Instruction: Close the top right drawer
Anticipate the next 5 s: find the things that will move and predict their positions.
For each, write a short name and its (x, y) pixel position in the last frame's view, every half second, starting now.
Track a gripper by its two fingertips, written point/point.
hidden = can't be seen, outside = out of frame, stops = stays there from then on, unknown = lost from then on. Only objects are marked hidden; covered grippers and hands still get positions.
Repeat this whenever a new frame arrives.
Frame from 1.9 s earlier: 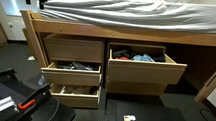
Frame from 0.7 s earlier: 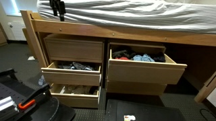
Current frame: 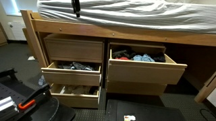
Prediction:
gripper: (79, 17)/(76, 13) (103, 33)/(101, 30) (115, 40)/(113, 37) (118, 53)/(112, 48) (117, 55)/(112, 50) (108, 67)/(106, 64) (109, 67)/(108, 64) (109, 71)/(108, 68) (109, 68)/(107, 65) (109, 62)/(108, 57) (119, 59)/(119, 54)

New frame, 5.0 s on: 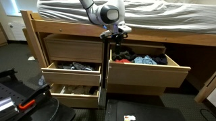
wooden drawer with clothes: (145, 69) (145, 69) (145, 69) (145, 69) (144, 68) (143, 66) (142, 65) (141, 62) (138, 58) (137, 56) (137, 56)
gripper: (119, 59)/(119, 54) (116, 65)/(116, 64) (113, 67)/(114, 66) (116, 78)/(111, 75) (114, 80)/(111, 76) (113, 77)/(112, 71) (112, 77)/(112, 70) (114, 70)/(113, 63) (101, 57)/(99, 53) (101, 58)/(99, 54) (101, 59)/(99, 55)

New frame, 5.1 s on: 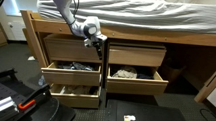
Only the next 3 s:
gripper: (101, 59)/(99, 55) (109, 57)/(108, 52) (117, 54)/(117, 47) (114, 56)/(113, 49) (112, 57)/(113, 50) (116, 55)/(116, 48) (110, 53)/(110, 46)

